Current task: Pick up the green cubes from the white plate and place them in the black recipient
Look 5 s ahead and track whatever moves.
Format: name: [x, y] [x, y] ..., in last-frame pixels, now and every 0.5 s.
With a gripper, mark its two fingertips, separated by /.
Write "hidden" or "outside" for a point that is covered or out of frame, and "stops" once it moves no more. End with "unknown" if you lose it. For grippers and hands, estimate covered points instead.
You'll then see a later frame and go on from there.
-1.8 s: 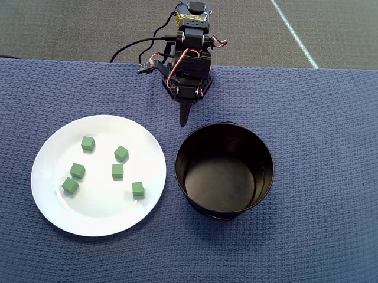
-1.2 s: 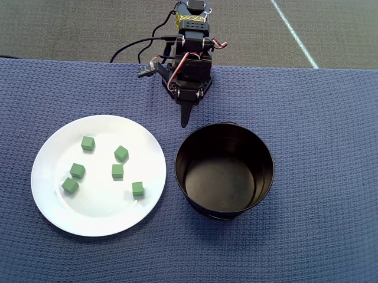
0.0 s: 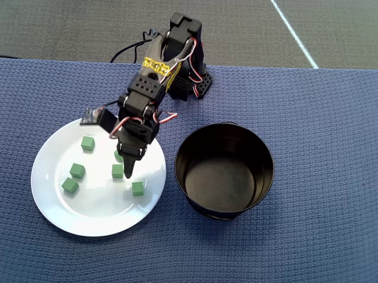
green cube: [138, 189] [138, 189] [138, 189] hidden [125, 153] [219, 153] [221, 161] [223, 169] [225, 177] stops
gripper: [136, 159]/[131, 172] [142, 170]/[141, 185] [143, 181]/[143, 196] [139, 183]/[139, 189] [129, 152]/[128, 153] [218, 149]/[219, 151] [195, 149]/[200, 166] [111, 149]/[111, 170] [99, 155]/[100, 173] [104, 158]/[104, 176] [108, 166]/[107, 182]

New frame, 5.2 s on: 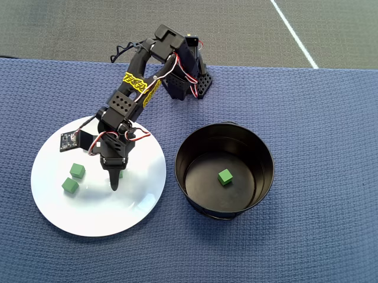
green cube: [118, 171] hidden hidden [157, 147] [229, 168] [232, 199] stops
green cube: hidden hidden hidden [122, 153] [122, 153] [122, 153] [122, 153] [122, 153] [122, 153] [123, 151] [155, 135]
gripper: [114, 168]/[114, 185] [118, 169]/[119, 181] [109, 163]/[108, 165] [168, 149]/[167, 150] [231, 159]/[236, 169] [151, 148]/[146, 154] [119, 140]/[107, 147] [127, 145]/[115, 156] [126, 149]/[117, 159] [125, 150]/[124, 152] [143, 131]/[141, 132]

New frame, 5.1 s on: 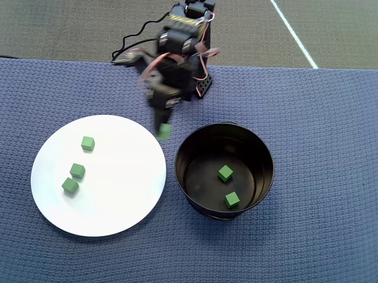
green cube: [225, 173] [227, 169] [229, 165] [230, 163] [230, 163] [230, 163] [230, 163] [230, 163] [231, 162] [231, 160] [232, 158]
green cube: [232, 200] [234, 203] [235, 206] stops
green cube: [163, 131] [181, 161] [199, 190] [207, 202] stops
green cube: [88, 143] [88, 143] [88, 143] [88, 143] [88, 143] [88, 143] [88, 143] [89, 141] [127, 155] [175, 172] [223, 189]
gripper: [161, 130]/[160, 132] [224, 155]/[225, 163] [158, 134]/[156, 150] [108, 138]/[104, 153] [100, 137]/[96, 152] [87, 136]/[81, 149] [86, 137]/[81, 149] [87, 139]/[86, 142] [88, 130]/[87, 132] [200, 140]/[200, 142] [211, 147]/[218, 163]

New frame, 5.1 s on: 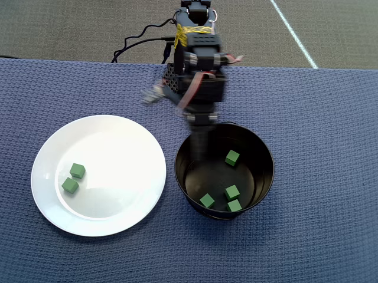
green cube: [77, 171] [77, 171] [77, 171] [77, 171] [78, 171] [78, 170] [78, 170] [83, 161] [116, 149] [215, 163] [224, 184]
gripper: [192, 147]/[195, 161] [106, 149]/[102, 158] [102, 153]/[97, 163] [100, 162]/[95, 173] [92, 168]/[87, 179] [86, 166]/[80, 177] [83, 163]/[77, 172] [82, 163]/[81, 164] [108, 143]/[107, 144] [222, 156]/[223, 158] [193, 148]/[196, 159]

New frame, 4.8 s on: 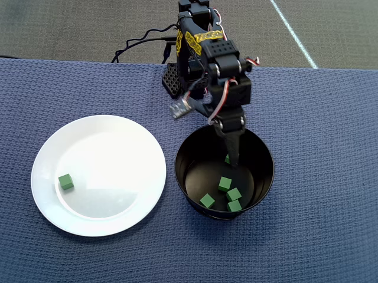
green cube: [66, 182] [66, 182] [66, 182] [66, 182] [65, 182] [63, 183] [63, 183] [63, 183] [62, 182] [62, 178] [63, 168]
gripper: [224, 151]/[232, 165] [122, 148]/[122, 153] [97, 158]/[101, 168] [84, 165]/[87, 175] [70, 166]/[73, 177] [67, 174]/[69, 184] [67, 179]/[70, 189] [62, 179]/[63, 189] [57, 176]/[57, 184] [60, 175]/[60, 182] [59, 174]/[58, 176]

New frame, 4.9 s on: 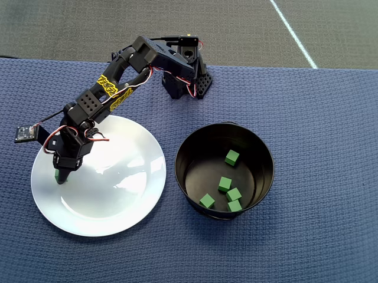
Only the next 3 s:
green cube: [61, 175] [70, 137] [206, 147] [213, 173] [196, 187] stops
gripper: [59, 176]/[59, 177] [66, 140]/[65, 141] [204, 149]/[204, 150] [216, 144]/[219, 151] [190, 129]/[190, 129] [182, 123]/[182, 123] [181, 123]/[181, 123]

